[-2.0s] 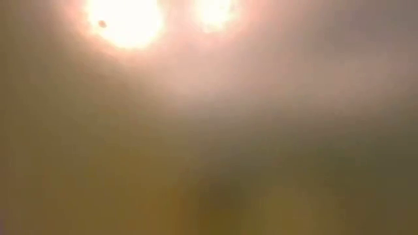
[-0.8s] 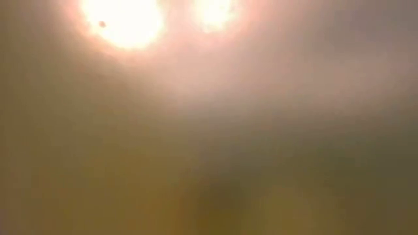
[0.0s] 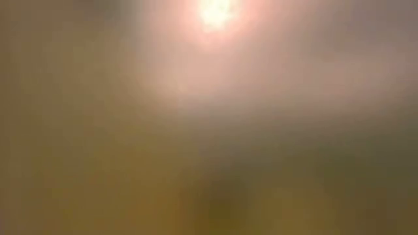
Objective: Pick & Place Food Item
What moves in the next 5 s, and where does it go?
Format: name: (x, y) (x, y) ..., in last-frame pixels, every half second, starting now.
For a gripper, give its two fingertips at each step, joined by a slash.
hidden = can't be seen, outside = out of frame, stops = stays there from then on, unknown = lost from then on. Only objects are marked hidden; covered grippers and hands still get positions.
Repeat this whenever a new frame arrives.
translucent yellow plastic bin: (209, 117) (211, 117) (215, 117) (233, 117) (258, 117) stops
robot's left gripper: (132, 45)/(132, 45) (208, 29)/(208, 29) (217, 110)/(217, 110) (234, 107)/(234, 107) (244, 105)/(244, 105) (241, 108)/(250, 101) (247, 89)/(259, 77) (256, 43)/(263, 33) (239, 21)/(241, 18) (182, 24)/(182, 24) (124, 32)/(124, 32)

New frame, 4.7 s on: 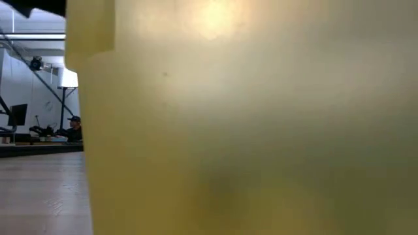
robot's left gripper: (150, 28)/(150, 28) (110, 42)/(110, 42) (91, 49)/(91, 49) (90, 59)/(90, 59) (87, 74)/(87, 74) (86, 77)/(86, 77) stops
robot's right gripper: (284, 37)/(283, 40) (284, 37)/(283, 40) (285, 37)/(283, 40) (285, 38)/(283, 41) (284, 38)/(283, 41) (287, 33)/(285, 37) (309, 32)/(307, 36) (322, 38)/(319, 42) (319, 52)/(317, 55) (318, 69)/(315, 71) (317, 69)/(315, 73)

